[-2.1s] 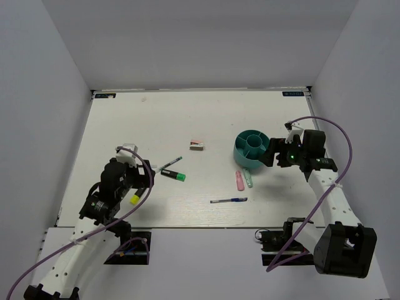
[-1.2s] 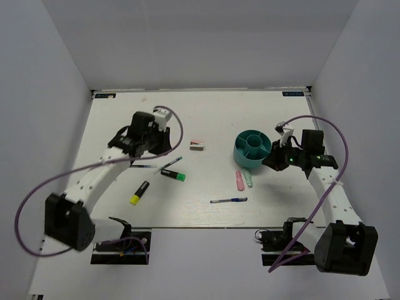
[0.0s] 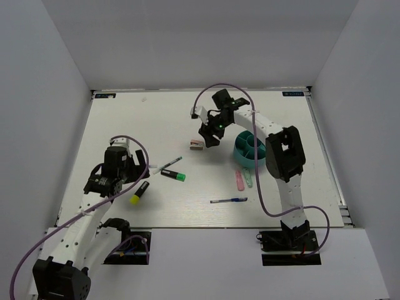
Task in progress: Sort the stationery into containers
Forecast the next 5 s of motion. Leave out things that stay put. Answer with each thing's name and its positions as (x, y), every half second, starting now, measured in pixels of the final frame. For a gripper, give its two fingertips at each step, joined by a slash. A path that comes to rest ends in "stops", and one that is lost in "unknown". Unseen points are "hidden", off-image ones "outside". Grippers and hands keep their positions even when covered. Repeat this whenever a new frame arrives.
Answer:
robot's right gripper: (207, 146)/(209, 136) (202, 147)/(203, 137) (198, 150)/(199, 140) (201, 150)/(201, 145) (215, 134)/(215, 127) (255, 136)/(253, 129) (256, 136)/(254, 129) (258, 130)/(255, 124) (260, 135)/(257, 129) (265, 138)/(260, 133) (266, 138)/(257, 129)

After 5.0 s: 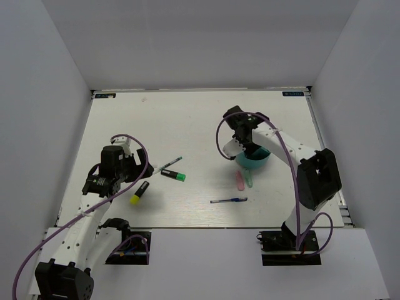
robot's left gripper: (134, 173)/(152, 169) (146, 173)/(148, 172) (133, 162)/(140, 154) (132, 174)/(135, 165) (133, 175)/(135, 166) (134, 173)/(135, 165) (134, 173)/(137, 164) (134, 167)/(137, 159) stops
robot's right gripper: (265, 137)/(257, 128) (245, 124)/(247, 115) (235, 152)/(236, 152) (240, 149)/(241, 149) (242, 148)/(243, 148) (242, 149)/(243, 149) stops

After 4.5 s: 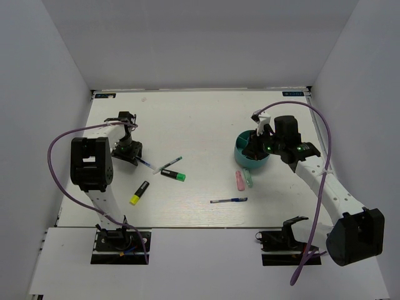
clear pen with blue grip: (141, 161) (141, 161) (141, 161) (140, 163) (159, 157) (195, 144) (231, 130) (242, 137) hidden hidden (240, 141)
robot's left gripper: (136, 165)/(140, 157) (136, 166)/(139, 158) (136, 166)/(140, 159) (137, 165)/(138, 163) (137, 163)/(138, 162) (167, 122)/(169, 122) (233, 118)/(235, 119) (243, 124)/(245, 124) (245, 129)/(247, 130) (238, 137)/(249, 140) (227, 136)/(227, 136)
robot's right gripper: (242, 151)/(243, 151) (242, 151)/(243, 151) (245, 150)/(245, 150) (245, 151)/(246, 151) (246, 151)/(246, 150) (263, 144)/(263, 144) (288, 135)/(288, 135) (291, 135)/(291, 135) (292, 135)/(292, 135) (292, 135)/(292, 135) (275, 139)/(289, 138)

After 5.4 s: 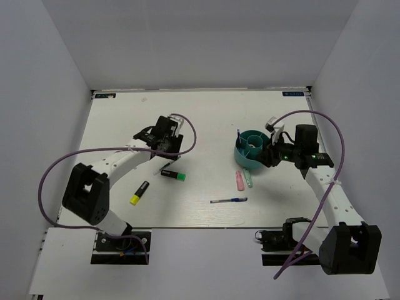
green pen: (168, 165) (168, 165) (168, 165) (169, 161) (200, 146) (241, 135) (243, 128) (240, 133) hidden (239, 139) (239, 139)
green-capped highlighter: (173, 175) (173, 175) (173, 175) (182, 179) stops
robot's left gripper: (165, 152)/(177, 156) (171, 159)/(180, 163) (169, 159)/(177, 163) (170, 159)/(172, 159) (199, 137)/(200, 138) (242, 130)/(243, 131) (244, 119)/(245, 119) (239, 127)/(241, 127) (233, 130)/(244, 130) (187, 127)/(204, 128) (133, 182)/(152, 179)
robot's right gripper: (254, 157)/(257, 153) (251, 160)/(253, 157) (251, 161)/(253, 157) (250, 161)/(253, 157) (258, 152)/(258, 152) (276, 140)/(276, 140) (277, 140)/(277, 140) (278, 139)/(278, 139) (273, 141)/(277, 140) (246, 175)/(246, 170) (224, 198)/(224, 194)

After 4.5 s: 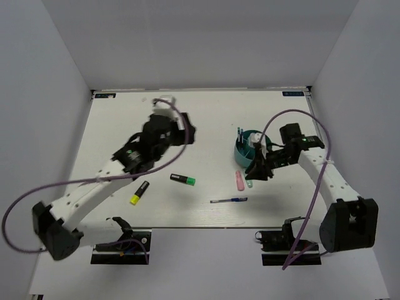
blue capped ballpoint pen: (229, 201) (229, 201) (229, 201) (229, 200) (228, 184) (231, 153) (239, 126) (242, 118) (245, 122) (247, 127) (246, 130)
robot's left gripper: (177, 129)/(196, 130) (133, 183)/(152, 179) (133, 183)/(151, 181) (132, 183)/(151, 181) (132, 183)/(151, 180) (133, 184)/(151, 181) stops
robot's right gripper: (244, 177)/(244, 173) (224, 199)/(224, 194) (222, 201)/(222, 197) (219, 202)/(219, 200) (220, 199)/(220, 199) (226, 147)/(226, 147) (242, 118)/(242, 118) (244, 108)/(244, 108) (243, 117)/(243, 117) (244, 121)/(248, 119) (248, 124)/(251, 122)

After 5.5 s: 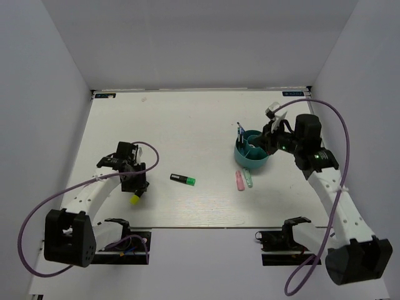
yellow-capped highlighter: (139, 193) (139, 193) (143, 188) (152, 178) hidden hidden hidden hidden hidden hidden hidden
robot's left gripper: (135, 191)/(146, 190) (136, 186)/(147, 186) (139, 186)/(145, 187) (174, 151)/(180, 153) (251, 145)/(257, 148) (268, 133)/(274, 136) (261, 136)/(267, 138) (256, 135)/(262, 136) (251, 140)/(260, 141) (250, 144)/(259, 145) (196, 135)/(220, 131)
robot's right gripper: (252, 139)/(252, 139) (249, 160)/(249, 160) (251, 159)/(251, 159) (268, 150)/(268, 150) (302, 145)/(302, 145) (311, 146)/(311, 146) (314, 147)/(314, 147) (316, 149)/(316, 149) (316, 149)/(316, 149) (316, 149)/(316, 149) (308, 148)/(313, 151)

